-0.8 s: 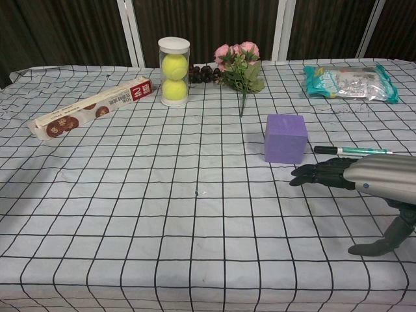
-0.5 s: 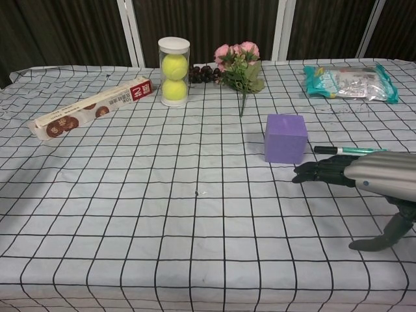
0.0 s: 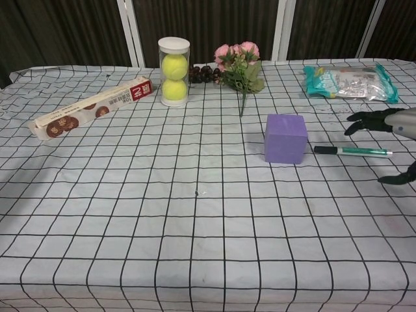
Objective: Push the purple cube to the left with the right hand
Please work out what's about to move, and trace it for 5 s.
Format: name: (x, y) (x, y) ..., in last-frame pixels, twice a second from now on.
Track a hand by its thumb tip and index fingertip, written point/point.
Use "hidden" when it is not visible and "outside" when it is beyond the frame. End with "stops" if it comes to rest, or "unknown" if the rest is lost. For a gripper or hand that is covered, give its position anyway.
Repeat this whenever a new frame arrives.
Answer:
purple cube: (285, 138) (285, 138) (285, 138) (285, 138) (285, 138) (285, 138) (285, 138) (270, 137) (241, 135) (201, 133) (183, 132)
green marker with black cap: (352, 151) (352, 151) (353, 152) (354, 154) (356, 156) (360, 152) (362, 147) (338, 143) (296, 139) (252, 136) (255, 138)
right robot hand: (378, 180)/(344, 134) (364, 167)/(350, 141) (355, 158)/(354, 147) (354, 158)/(357, 150) (353, 160)/(360, 152) (357, 156)/(364, 147) (359, 152)/(365, 142) (336, 148)/(341, 138) (295, 144)/(300, 134) (251, 141)/(258, 132) (253, 144)/(259, 133)

